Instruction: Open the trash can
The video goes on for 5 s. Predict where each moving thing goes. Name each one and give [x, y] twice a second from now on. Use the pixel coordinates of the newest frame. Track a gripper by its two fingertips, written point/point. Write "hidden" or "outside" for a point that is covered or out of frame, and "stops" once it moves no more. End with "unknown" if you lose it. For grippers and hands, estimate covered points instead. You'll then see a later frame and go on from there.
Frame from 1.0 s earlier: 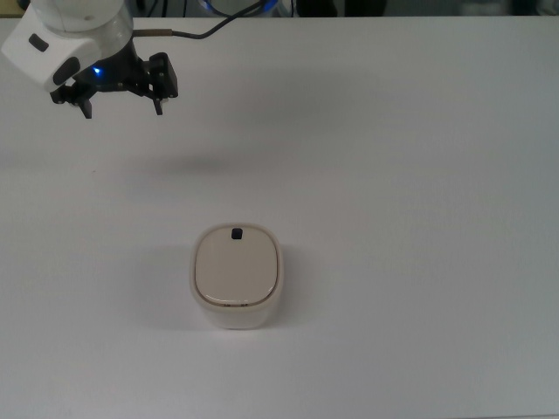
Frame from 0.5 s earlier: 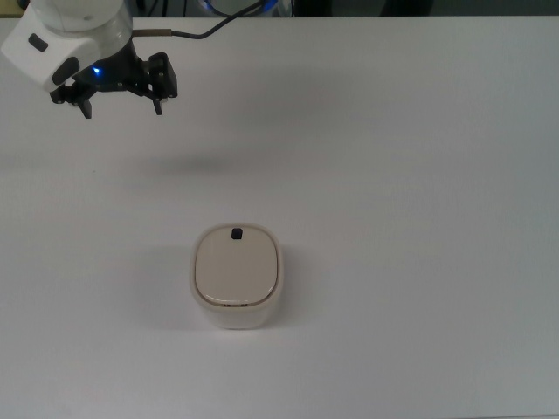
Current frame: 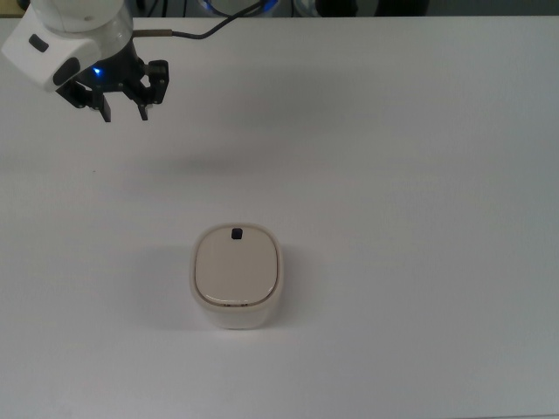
beige trash can lid: [236, 265] [236, 265] [236, 265] [236, 265] [236, 265] [236, 265] [235, 284] stops
gripper: [109, 118]/[144, 117] [136, 121]/[137, 121] [176, 167]/[177, 167] [219, 227]/[219, 227] [241, 250]/[241, 250] [234, 246]/[234, 246] [158, 165]/[167, 163] [100, 117]/[146, 115] [89, 115]/[156, 112] stops

